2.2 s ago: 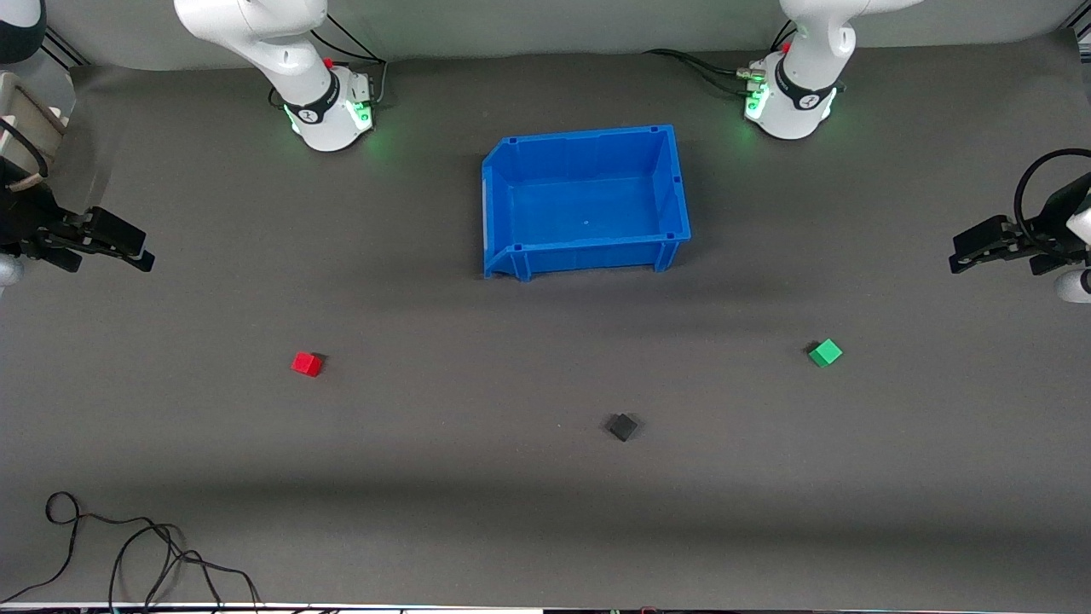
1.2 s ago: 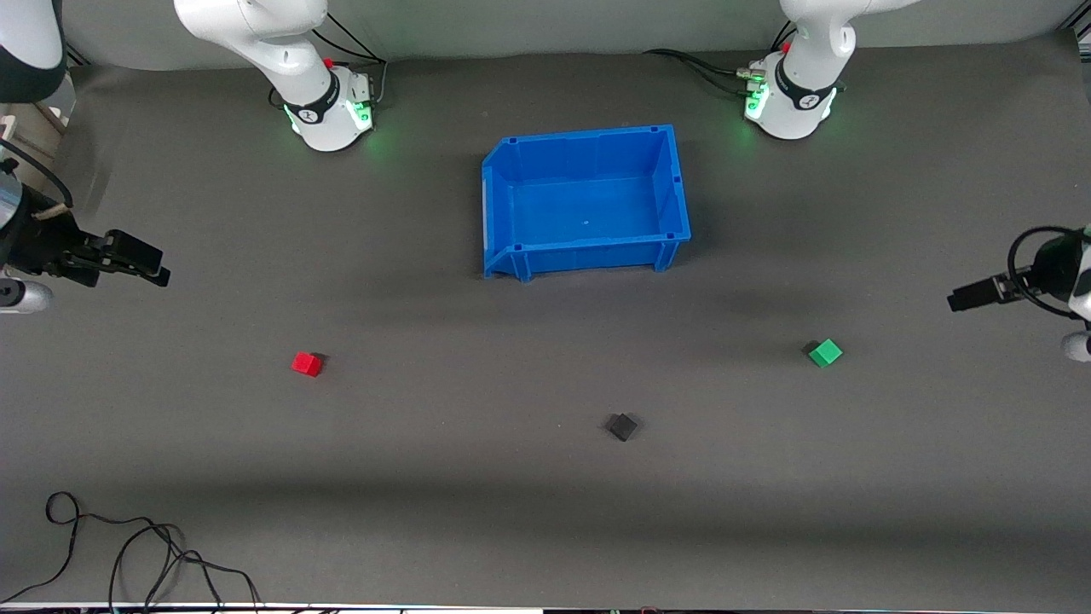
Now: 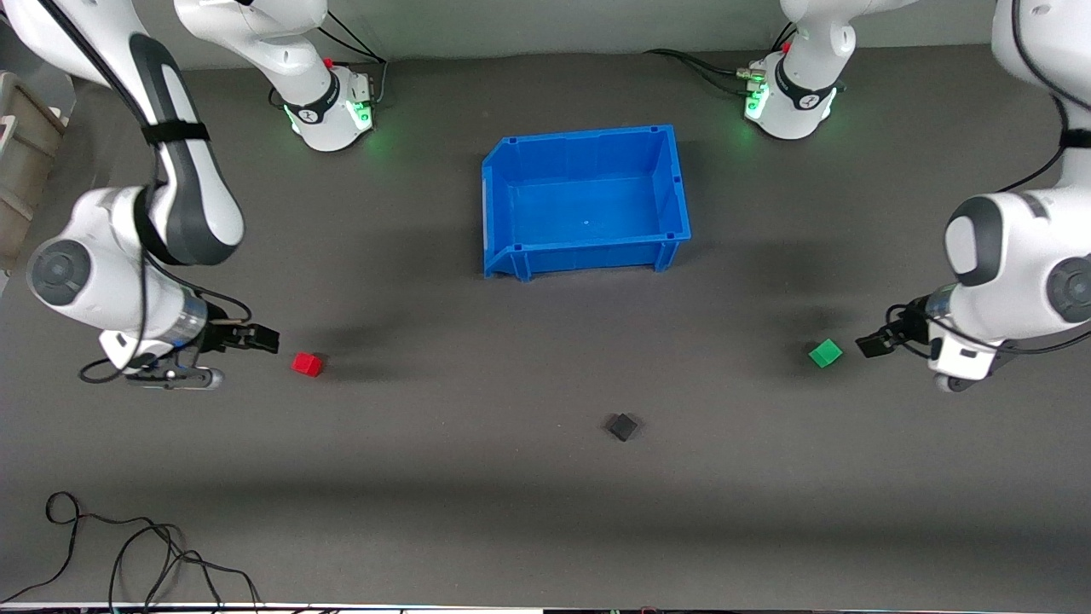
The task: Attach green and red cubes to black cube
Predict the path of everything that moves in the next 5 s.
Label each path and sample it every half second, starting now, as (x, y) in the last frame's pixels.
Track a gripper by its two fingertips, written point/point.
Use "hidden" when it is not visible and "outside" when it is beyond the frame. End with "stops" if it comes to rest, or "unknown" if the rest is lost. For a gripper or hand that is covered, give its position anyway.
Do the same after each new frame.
red cube: (307, 363) (307, 363) (307, 363) (307, 363) (307, 363) (307, 363) (307, 363) (311, 366) (359, 375) (410, 384) (450, 392)
green cube: (825, 353) (825, 353) (825, 353) (825, 353) (823, 354) (812, 363) (793, 380) (752, 405) (714, 412) (675, 416) (647, 419)
robot's left gripper: (860, 344)/(899, 319) (824, 363)/(857, 339) (818, 364)/(845, 345) (819, 363)/(837, 350) (817, 368)/(836, 354) (817, 367)/(832, 357) (788, 395)/(797, 377) (756, 420)/(757, 399) (699, 418)/(698, 397) (668, 427)/(663, 407) (654, 421)/(649, 402)
robot's right gripper: (226, 347)/(274, 348) (259, 358)/(302, 362) (273, 363)/(313, 369) (293, 365)/(332, 374) (292, 367)/(331, 376) (290, 369)/(329, 378) (300, 374)/(323, 380) (301, 376)/(317, 381) (326, 378)/(337, 391) (399, 380)/(408, 398) (459, 390)/(465, 409)

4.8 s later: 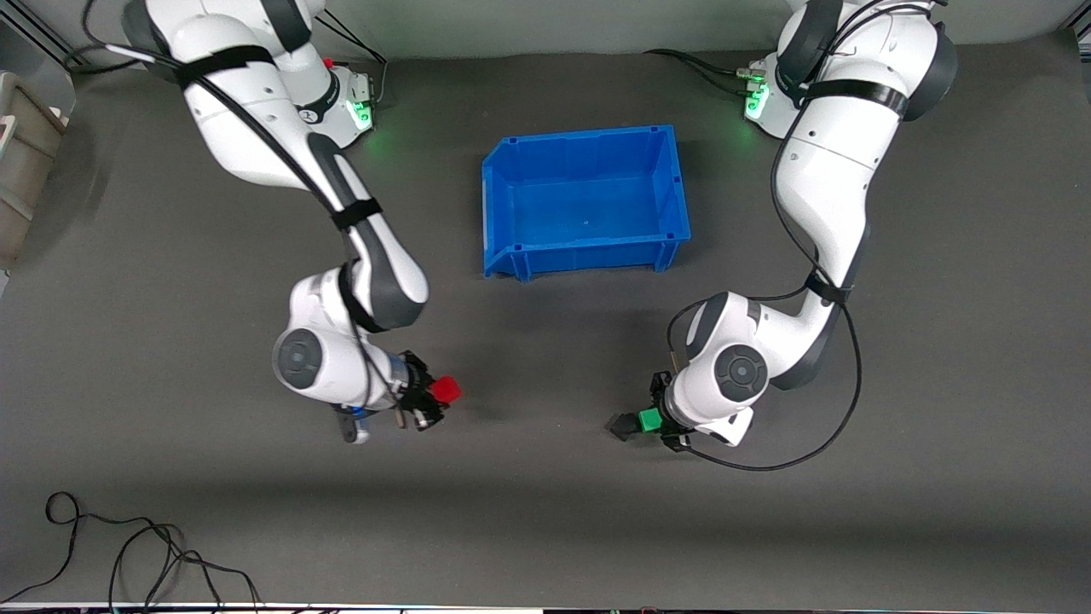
red cube: (445, 391) (462, 395) (479, 398) (495, 399) (509, 395) (523, 391) (528, 390) (532, 390) stops
green cube: (649, 420) (642, 418) (634, 416) (621, 411) (602, 402) (583, 394) (578, 391) stops
black cube: (624, 426) (619, 424) (613, 421) (602, 415) (583, 405) (564, 394) (559, 391) stops
robot's left gripper: (658, 430)/(652, 410) (654, 417)/(648, 399) (643, 426)/(636, 408) (617, 415)/(612, 397) (592, 406)/(589, 387) (588, 404)/(587, 385) (585, 402)/(584, 384) (582, 400)/(580, 381) (583, 405)/(580, 374) (628, 434)/(626, 386) (735, 416)/(756, 366)
robot's right gripper: (437, 388)/(443, 407) (484, 394)/(489, 413) (482, 397)/(487, 416) (483, 398)/(487, 417) (514, 383)/(517, 402) (515, 384)/(517, 403) (523, 389)/(524, 408) (526, 387)/(526, 406) (529, 385)/(530, 403) (529, 375)/(530, 419) (469, 349)/(483, 400)

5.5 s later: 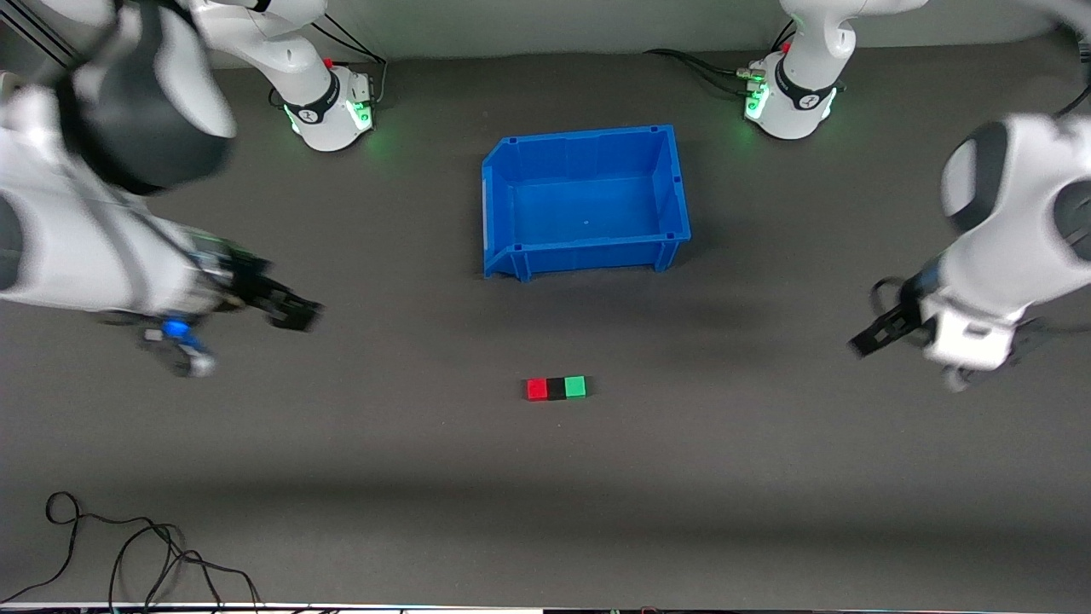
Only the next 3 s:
robot's left gripper: (854, 346)/(903, 314) (925, 268)/(987, 254) (924, 279)/(997, 277) (934, 273)/(1002, 276) stops
robot's right gripper: (270, 270)/(317, 309) (132, 260)/(192, 270) (138, 287)/(193, 294) (137, 282)/(193, 288) (139, 282)/(194, 288) (117, 278)/(177, 284) (117, 274)/(177, 279)

